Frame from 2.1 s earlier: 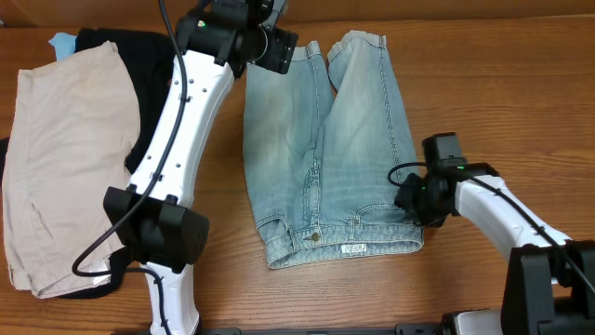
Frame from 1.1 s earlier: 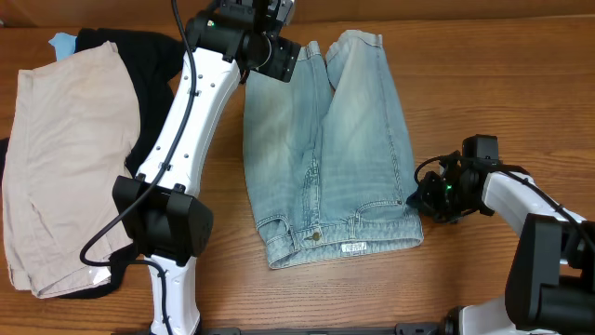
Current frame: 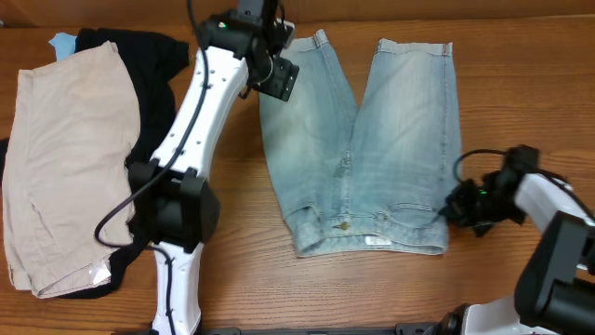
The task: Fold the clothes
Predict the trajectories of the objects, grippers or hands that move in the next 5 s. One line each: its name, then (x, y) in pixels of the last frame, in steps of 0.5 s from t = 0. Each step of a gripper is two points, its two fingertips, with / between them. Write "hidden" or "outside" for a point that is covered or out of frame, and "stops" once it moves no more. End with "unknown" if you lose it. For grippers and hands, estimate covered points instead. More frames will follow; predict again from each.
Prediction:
light blue denim shorts: (364, 149) (339, 155) (314, 161) (314, 161) (314, 161) (330, 168) (346, 175) (360, 180) (360, 180) (360, 180) (365, 178)
robot's left gripper: (256, 80)/(288, 89) (217, 81)/(249, 85) (198, 78)/(232, 80) (205, 76)/(237, 77) (206, 74)/(239, 76) (213, 72)/(247, 75) (230, 74)/(265, 78) (254, 81)/(288, 89) (253, 85)/(287, 92) stops
robot's right gripper: (437, 213)/(437, 213) (361, 244)/(362, 245) (360, 188)/(390, 203) (418, 124)/(446, 137) (419, 133)/(437, 141) (417, 144)/(417, 144) (477, 207)/(478, 207) (474, 210)/(486, 226) (443, 98)/(482, 115) (371, 117)/(404, 122) (389, 118)/(389, 118)

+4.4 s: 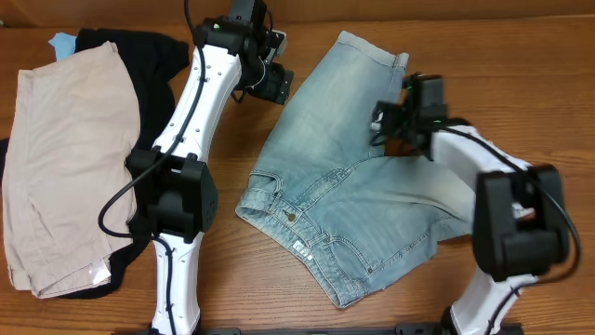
light blue denim shorts: (360, 180) (360, 180) (384, 171) (409, 162) (424, 157) (413, 140) (368, 113) stops
robot's left gripper: (253, 87)/(286, 95) (252, 87)/(286, 95) (251, 91)/(286, 99) (267, 100)/(298, 109) (310, 145)/(328, 152) (295, 114)/(295, 115) (223, 25)/(259, 45) (265, 100)/(289, 111) (257, 101)/(282, 109) (271, 100)/(292, 107) (271, 103)/(290, 108)
robot's right gripper: (374, 114)/(408, 120) (388, 118)/(391, 119) (426, 111)/(426, 111) (449, 108)/(468, 123) (457, 100)/(477, 116) (454, 111)/(473, 127) (427, 121)/(447, 135) (428, 117)/(448, 132) stops

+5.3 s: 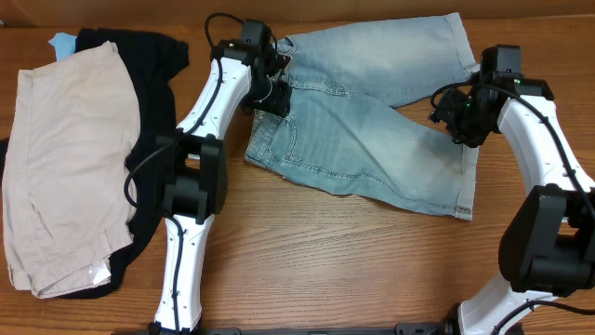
light blue denim shorts: (368, 113) (348, 116) (327, 120) (311, 123) (311, 123) (311, 123) (310, 124) (309, 126) (309, 128) stops
robot's left gripper: (269, 105)/(287, 109) (273, 110)/(275, 110) (256, 116)/(257, 116) (205, 137)/(238, 131) (185, 77)/(230, 67) (178, 143)/(232, 132) (193, 186)/(220, 159) (205, 194)/(214, 179) (208, 196)/(209, 195) (208, 201)/(208, 201) (201, 190)/(201, 190)
robot's right gripper: (430, 117)/(452, 133) (430, 117)/(452, 133) (430, 117)/(452, 132) (428, 128)/(451, 143) (446, 131)/(473, 151) (451, 172)/(475, 196) (421, 197)/(440, 218) (410, 190)/(428, 211) (399, 200)/(417, 220) (405, 219)/(409, 222) (430, 205)/(430, 205)

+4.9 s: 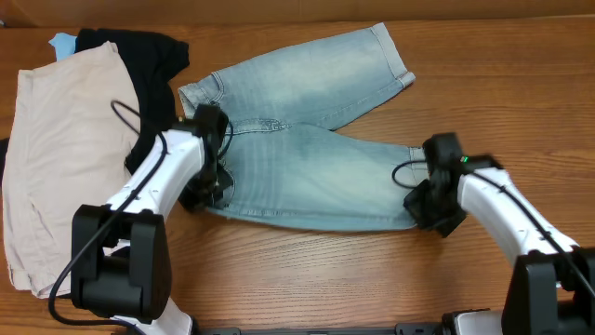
light blue denim shorts: (302, 137) (317, 120) (325, 127) (333, 136) (325, 131) (308, 119) (303, 121) (298, 120) (298, 120) (296, 120) (280, 130)
robot's left gripper: (203, 206)/(203, 206) (200, 165)/(201, 165) (210, 176)/(210, 176) (212, 170)/(212, 169) (200, 154)/(200, 153) (181, 137)/(182, 136) (149, 124)/(169, 95) (145, 115)/(187, 91) (225, 107)/(226, 107) (238, 101)/(243, 100) (210, 126)/(250, 118)
robot's right gripper: (419, 222)/(419, 222) (469, 169)/(469, 169) (490, 200)/(490, 200) (464, 139)/(464, 139) (425, 86)/(425, 86) (414, 67)/(414, 67) (405, 53)/(428, 65) (406, 67)/(443, 85) (408, 85)/(444, 102) (408, 100)/(441, 115) (402, 105)/(431, 118)

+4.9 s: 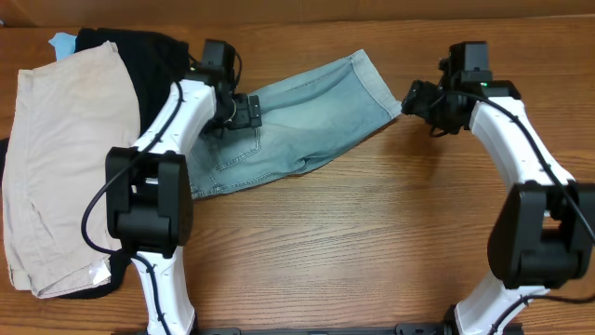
light blue denim shorts: (280, 130) (280, 130) (280, 130) (289, 130) (366, 140) (355, 140) stops
robot's left gripper: (214, 128)/(253, 120) (199, 92)/(242, 82) (198, 95)/(241, 85) (201, 96)/(245, 86) (209, 97)/(252, 89) (213, 111)/(255, 107) (192, 119)/(233, 116) (197, 118)/(237, 118) (211, 134)/(247, 135) (232, 142)/(264, 143) (254, 142)/(270, 143)
robot's right gripper: (404, 103)/(433, 116) (385, 108)/(411, 119) (382, 105)/(397, 112) (406, 117)/(406, 117) (479, 168)/(480, 169) (466, 140)/(485, 165) (470, 113)/(478, 118) (457, 141)/(457, 141) stops

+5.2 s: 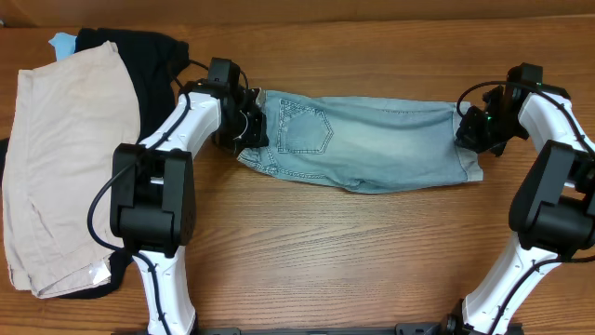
light blue denim shorts: (358, 140) (317, 140) (291, 124) (297, 120) (326, 121) (313, 121) (288, 120) (295, 123) (309, 127) (322, 130) (335, 132)
robot's left gripper: (261, 143)/(263, 143) (210, 138)/(212, 138) (200, 95)/(202, 95) (240, 88)/(242, 89) (313, 89)/(318, 91) (280, 106)/(285, 108) (197, 94)/(202, 95) (187, 94)/(192, 95) (250, 101)/(254, 103) (293, 107)/(298, 108) (335, 119)/(346, 123)
robot's right gripper: (457, 142)/(457, 142) (433, 137)/(433, 137) (384, 125)/(384, 125) (382, 130)/(382, 130) stops

